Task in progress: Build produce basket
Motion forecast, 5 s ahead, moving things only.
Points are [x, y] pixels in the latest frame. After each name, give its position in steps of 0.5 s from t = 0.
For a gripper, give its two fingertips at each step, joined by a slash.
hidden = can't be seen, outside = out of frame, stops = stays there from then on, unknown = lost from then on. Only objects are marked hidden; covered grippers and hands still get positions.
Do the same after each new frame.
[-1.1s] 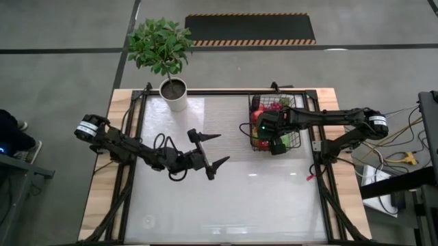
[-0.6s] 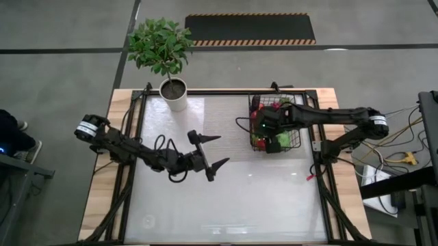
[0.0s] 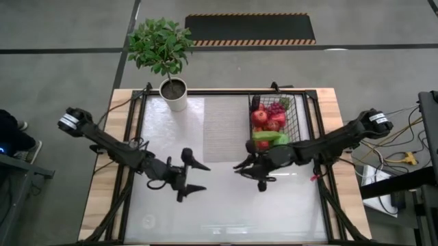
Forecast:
robot's left gripper: [211, 171]/[207, 189] [190, 156]/[190, 161] [175, 151]/[175, 152] [170, 146]/[170, 147] [171, 144]/[171, 144] [172, 145]/[173, 146] stops
robot's right gripper: [234, 171]/[234, 169] [247, 159]/[247, 159] [264, 146]/[264, 145] [277, 141]/[277, 141] [287, 128]/[287, 128] stops

